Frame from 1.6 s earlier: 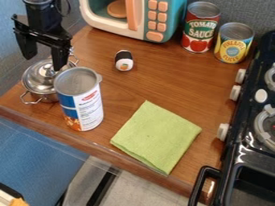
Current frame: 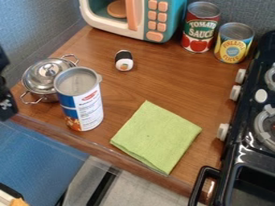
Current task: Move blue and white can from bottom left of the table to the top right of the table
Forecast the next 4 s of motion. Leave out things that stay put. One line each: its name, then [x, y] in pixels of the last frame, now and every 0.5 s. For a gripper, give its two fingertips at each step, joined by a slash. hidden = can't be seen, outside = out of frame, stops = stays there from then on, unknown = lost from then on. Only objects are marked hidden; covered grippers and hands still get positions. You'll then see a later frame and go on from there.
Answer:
blue and white can: [80, 99] [80, 99] [81, 98] [85, 94] [107, 87] [133, 80] [156, 72] [174, 64] [192, 56]
black robot gripper: [0, 100]/[4, 120] [14, 101]/[28, 122] [29, 100]/[49, 121] [46, 95]/[67, 115] [73, 92]/[95, 112] [103, 90]/[126, 108] [127, 83]/[150, 101] [142, 70]/[166, 86] [156, 56]/[182, 72]

